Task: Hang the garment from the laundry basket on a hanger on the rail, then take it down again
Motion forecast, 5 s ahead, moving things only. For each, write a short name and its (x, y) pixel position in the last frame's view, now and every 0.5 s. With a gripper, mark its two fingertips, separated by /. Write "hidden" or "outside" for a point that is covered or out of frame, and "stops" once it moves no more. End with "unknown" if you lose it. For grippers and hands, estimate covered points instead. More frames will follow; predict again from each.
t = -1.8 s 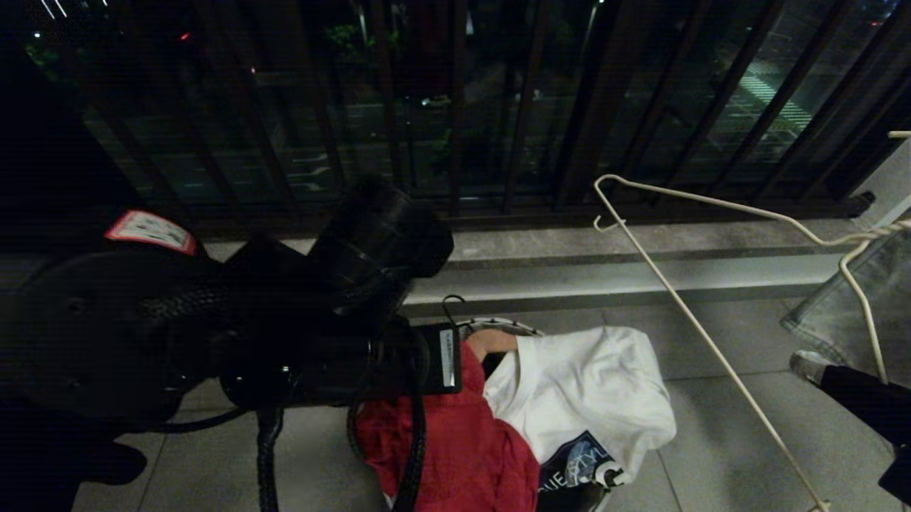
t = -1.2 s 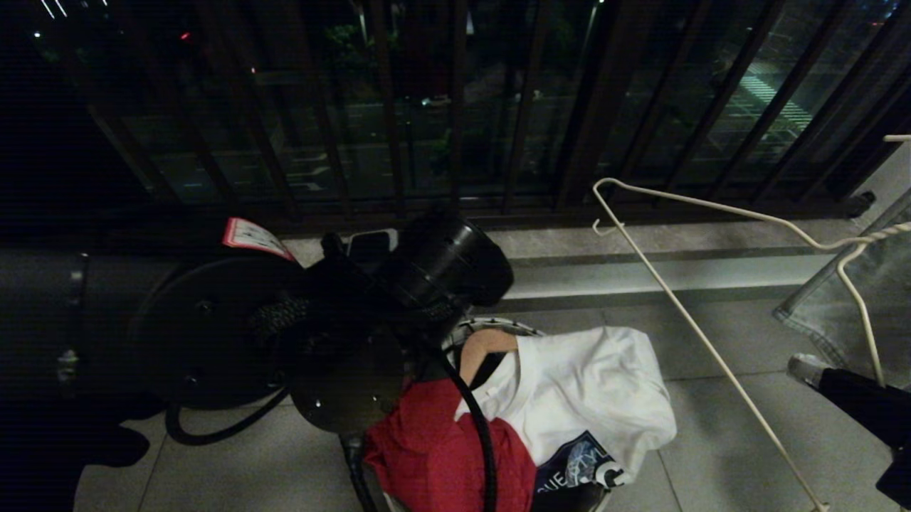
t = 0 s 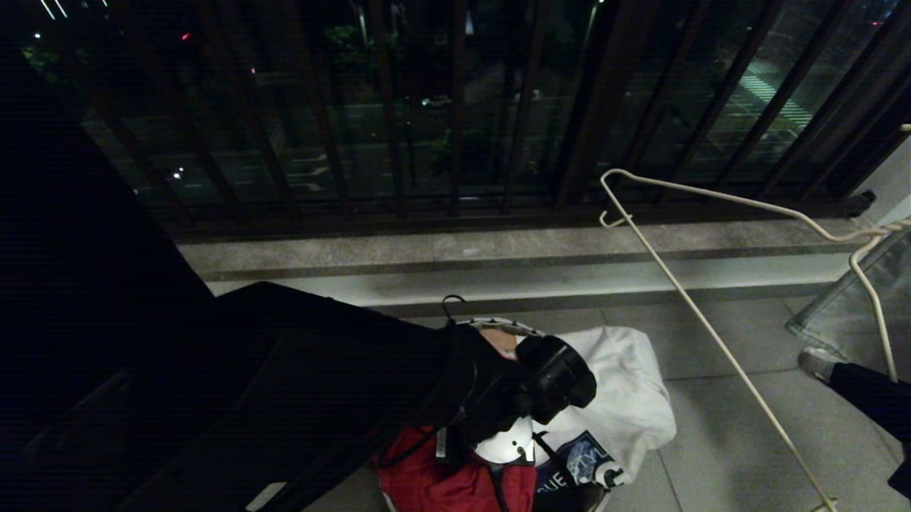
cream wire hanger: (800, 313) (797, 316) (791, 321) (788, 324) (786, 325) (784, 327) (785, 327) (786, 327) (785, 327) (780, 330) (777, 333)
robot's left gripper: (483, 445)/(515, 446) (425, 459)/(493, 466) (416, 420)/(457, 420) (446, 398)/(449, 398) (440, 389)/(469, 388) (424, 389)/(475, 388) (390, 401)/(452, 401) (367, 421)/(436, 423) (339, 457)/(413, 460) (318, 462)/(394, 463) (347, 449)/(427, 449)
robot's right gripper: (808, 360)/(812, 360) (806, 362)/(810, 362) (799, 366)/(802, 365) (794, 369)/(798, 368) (794, 369)/(798, 368) (794, 369)/(798, 368) (794, 369)/(798, 368) (794, 369)/(798, 368) (793, 369)/(797, 368) (788, 371)/(792, 371) (787, 372)/(791, 371)

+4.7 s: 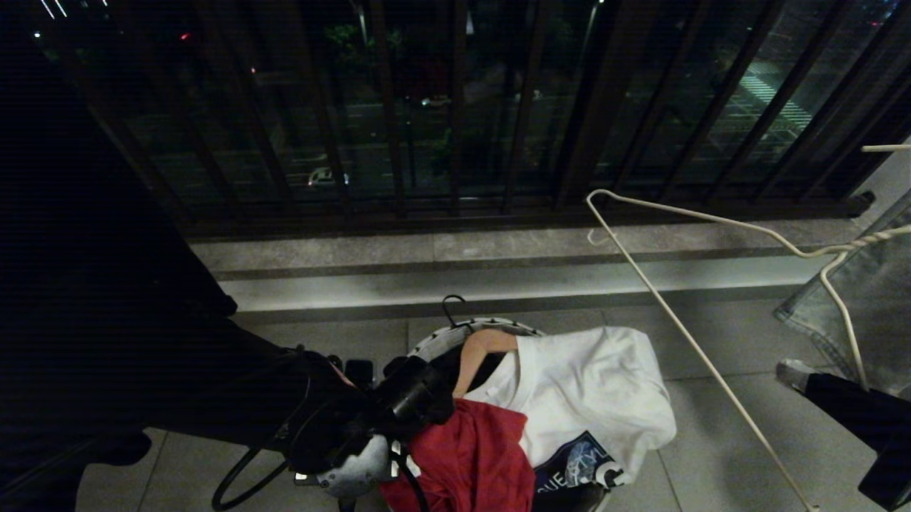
robot's left gripper: (329, 455)/(407, 454) (351, 447)/(433, 447) (380, 433)/(458, 438) (357, 473)/(434, 484) outside (373, 502)/outside (374, 479)/(451, 485) (402, 472)/(435, 474) (444, 426)/(448, 426) (402, 380)/(406, 380) (401, 376)/(405, 375)

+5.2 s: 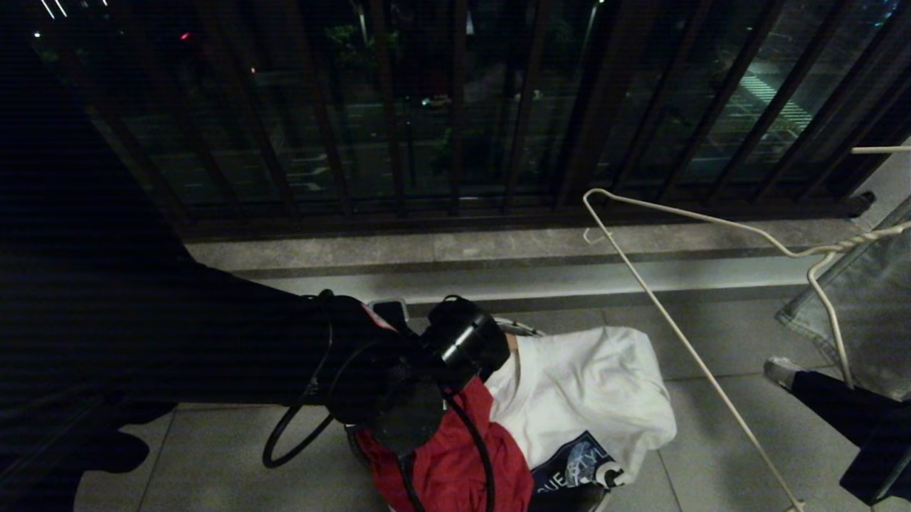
robot's left gripper: (410, 393)/(413, 393) (405, 427)/(453, 424) (380, 424)/(453, 430) (341, 433)/(393, 472) (302, 461)/(304, 464) (380, 390)/(381, 401) (397, 354)/(385, 407) (438, 337)/(424, 401) (436, 337)/(421, 405) (425, 347)/(409, 420) (430, 356)/(412, 428)

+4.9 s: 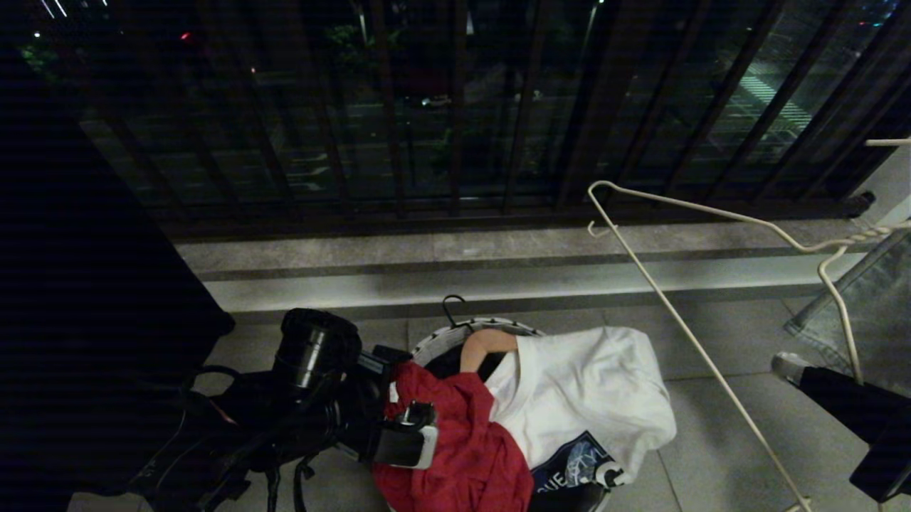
robot's left gripper: (428, 355)/(409, 428) (441, 345)/(425, 414) (449, 335)/(437, 401) (446, 344)/(433, 411) (443, 348)/(430, 414) (440, 367)/(432, 403) (435, 386)/(434, 389) (439, 379)/(438, 383) (432, 362)/(432, 366) (428, 340)/(428, 343) (431, 329)/(432, 332)

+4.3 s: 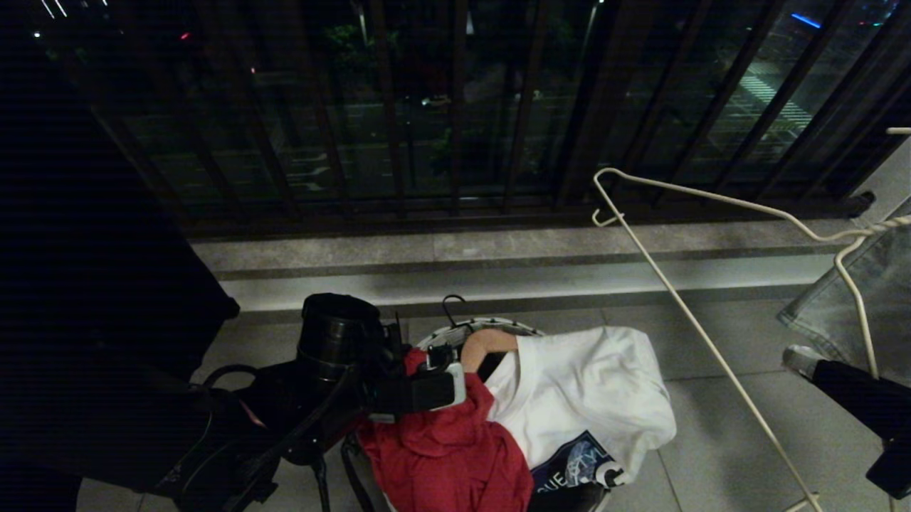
red garment: (444, 442) (444, 440) (443, 437) (440, 434) (434, 435) (430, 437) (426, 431) (423, 421) (419, 411) (424, 419) (383, 415)
cream wire hanger: (790, 314) (789, 315) (788, 316) (788, 317) (789, 317) (790, 317) (790, 317) (789, 318) (789, 318) (779, 329) (767, 337)
robot's left gripper: (427, 348)/(428, 351) (429, 330)/(430, 333) (433, 327)/(434, 330) (430, 318)/(430, 322) (429, 311)/(429, 315) (429, 310)/(430, 314) (427, 307)/(427, 310) (372, 261)/(374, 264) (407, 250)/(410, 253) (436, 289)/(441, 291) (387, 271)/(392, 273)
robot's right gripper: (793, 358)/(797, 357) (780, 365)/(783, 364) (784, 362)/(788, 362) (792, 360)/(796, 359) (792, 361)/(796, 360) (793, 361)/(796, 360) (792, 361)/(796, 360) (792, 362)/(796, 361) (791, 362)/(795, 362) (780, 371)/(784, 370) (769, 377)/(773, 376)

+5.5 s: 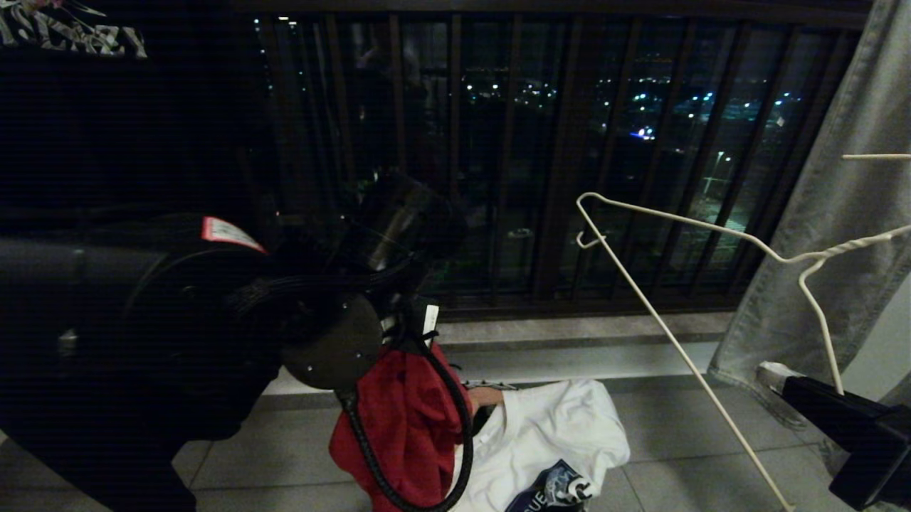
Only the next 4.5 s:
red garment: (401, 430) (411, 449) (420, 467) (419, 470) (419, 473) (417, 470) (411, 455) (406, 437) (392, 429) (373, 425)
cream wire hanger: (763, 334) (775, 322) (785, 312) (779, 318) (773, 324) (762, 332) (743, 344) (732, 353) (713, 383) (681, 444)
robot's left gripper: (406, 305)/(410, 306) (430, 352)/(433, 353) (449, 407)/(452, 408) (446, 441)/(449, 442) (439, 436)/(442, 438) (418, 404)/(421, 405) (408, 379)/(412, 380) (410, 323)/(413, 324) (399, 312)/(403, 313) (358, 292)/(362, 293)
robot's right gripper: (766, 372)/(770, 372) (778, 358)/(782, 358) (785, 352)/(789, 352) (778, 358)/(782, 357) (770, 362)/(774, 362) (766, 367)/(770, 366) (750, 382)/(754, 381) (746, 387)/(750, 386) (724, 422)/(727, 419) (746, 491)/(749, 486)

